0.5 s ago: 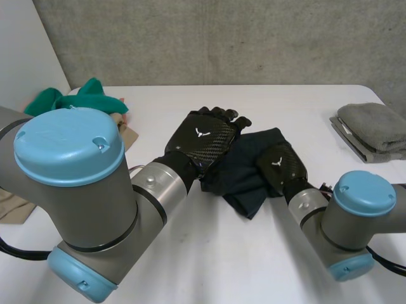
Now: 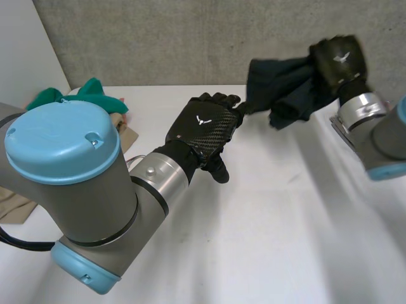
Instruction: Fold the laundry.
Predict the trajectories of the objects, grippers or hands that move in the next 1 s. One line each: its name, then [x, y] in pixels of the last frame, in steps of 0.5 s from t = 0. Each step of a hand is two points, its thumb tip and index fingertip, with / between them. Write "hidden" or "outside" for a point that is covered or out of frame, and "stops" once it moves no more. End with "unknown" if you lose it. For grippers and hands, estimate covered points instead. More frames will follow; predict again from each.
dark navy cloth: [292, 87] [373, 112] [377, 115]
left robot hand: [224, 179]/[249, 108] [223, 188]/[251, 118] [225, 190]/[253, 120]

